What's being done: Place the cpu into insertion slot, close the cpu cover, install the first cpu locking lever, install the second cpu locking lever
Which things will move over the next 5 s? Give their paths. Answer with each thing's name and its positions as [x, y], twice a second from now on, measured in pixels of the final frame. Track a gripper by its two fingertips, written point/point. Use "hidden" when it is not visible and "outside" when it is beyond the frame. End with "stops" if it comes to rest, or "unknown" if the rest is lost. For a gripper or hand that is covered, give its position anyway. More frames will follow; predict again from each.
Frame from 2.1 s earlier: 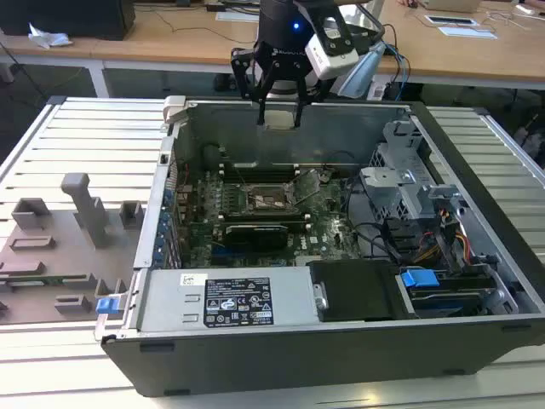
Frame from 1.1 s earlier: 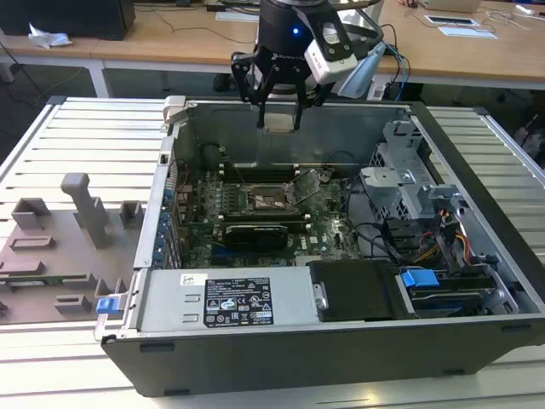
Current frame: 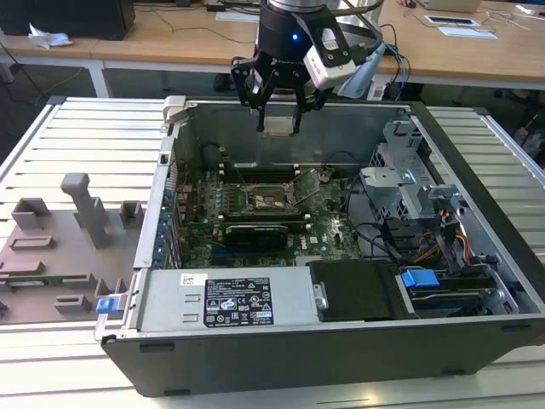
silver square CPU: [278, 126] [278, 128] [278, 129] [278, 131] [278, 132] [278, 133] [277, 134] [277, 136] [277, 138] stops
gripper: [292, 133]/[263, 132] [292, 134]/[263, 133] [292, 136]/[263, 135] [292, 137]/[263, 135] [292, 138]/[263, 137] [292, 139]/[263, 138] [291, 140]/[263, 139] [291, 142]/[263, 141] [291, 144]/[262, 143] stops

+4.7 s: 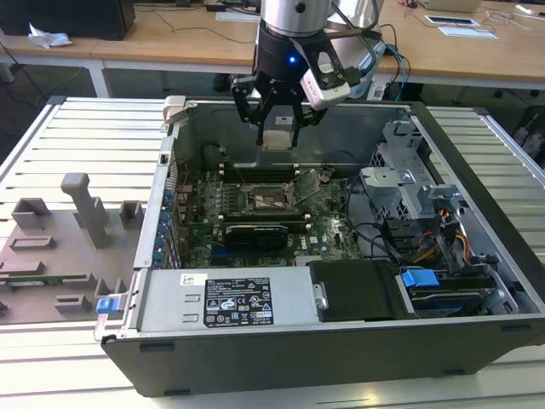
silver square CPU: [277, 141] [277, 141] [276, 143] [276, 145] [276, 147] [276, 149] [276, 150] [275, 153] [275, 156] [275, 158] [275, 160]
gripper: [291, 146]/[262, 145] [291, 147]/[262, 146] [290, 148]/[262, 148] [290, 150]/[262, 149] [290, 152]/[262, 151] [290, 154]/[262, 153] [290, 155]/[262, 154] [289, 157]/[262, 156] [289, 160]/[262, 159] stops

